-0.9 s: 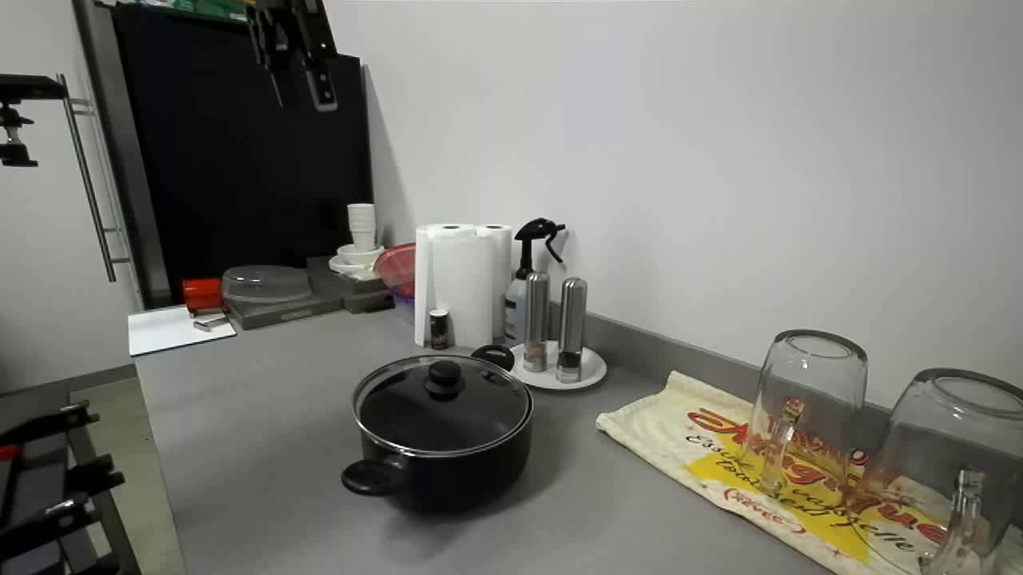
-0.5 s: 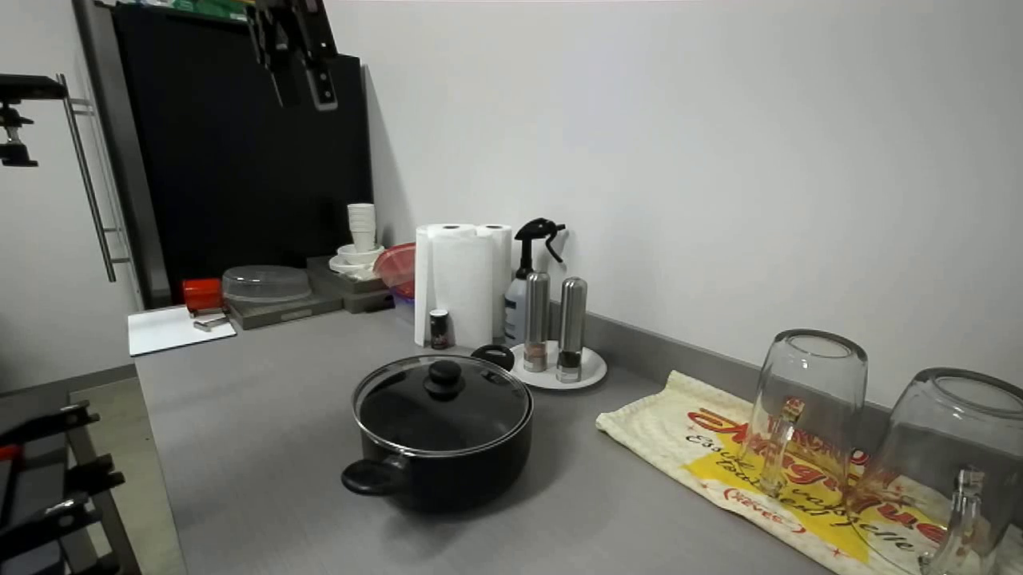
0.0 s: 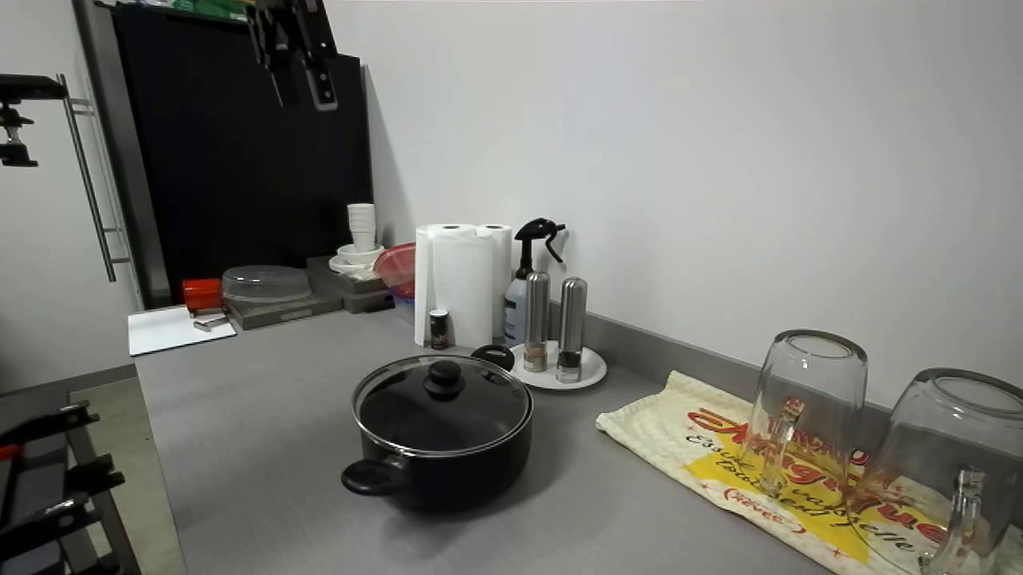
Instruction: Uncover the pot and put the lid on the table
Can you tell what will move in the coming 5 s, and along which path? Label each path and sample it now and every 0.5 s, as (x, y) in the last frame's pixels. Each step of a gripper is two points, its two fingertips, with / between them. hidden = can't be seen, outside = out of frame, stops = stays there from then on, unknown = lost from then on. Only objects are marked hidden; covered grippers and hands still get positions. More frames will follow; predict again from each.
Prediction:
gripper: (329, 109)/(297, 109) (329, 109)/(297, 109) (329, 109)/(297, 109) (329, 109)/(297, 109) (327, 106)/(295, 107) (362, 101)/(330, 103) (445, 177)/(412, 171) (465, 294)/(437, 273) (456, 347)/(430, 319) (459, 368)/(435, 337) (452, 388)/(430, 355)

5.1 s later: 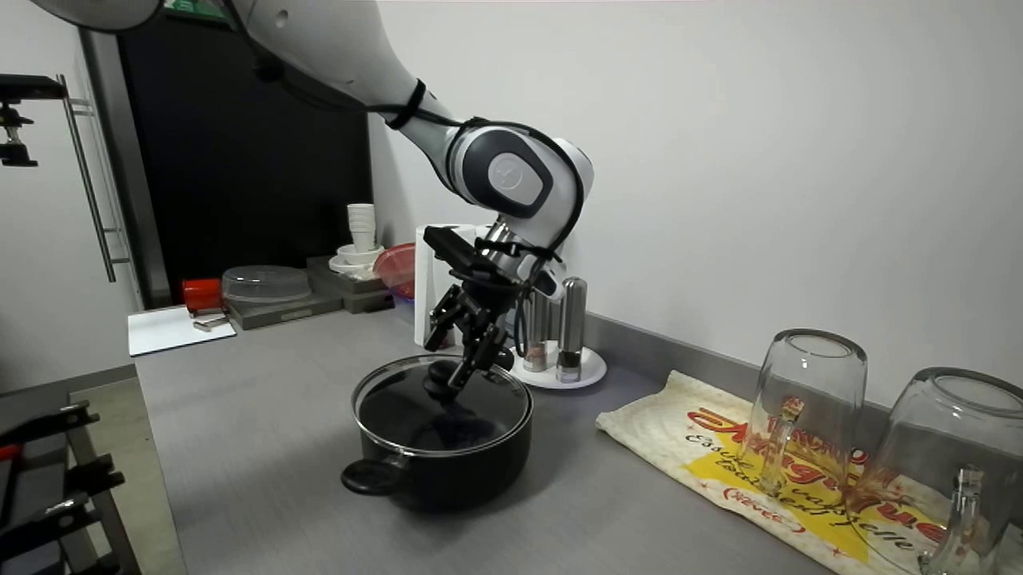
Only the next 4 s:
glass lid with black knob: (443, 402) (441, 401) (441, 399) (443, 332) (430, 263) (391, 266) (364, 307) (350, 339) (336, 371)
gripper: (452, 390)/(429, 357) (444, 389)/(432, 370) (444, 386)/(432, 368) (454, 316)/(439, 304) (438, 240)/(420, 234) (397, 241)/(378, 238) (373, 299)/(353, 295) (351, 341)/(331, 336) (345, 360)/(325, 355)

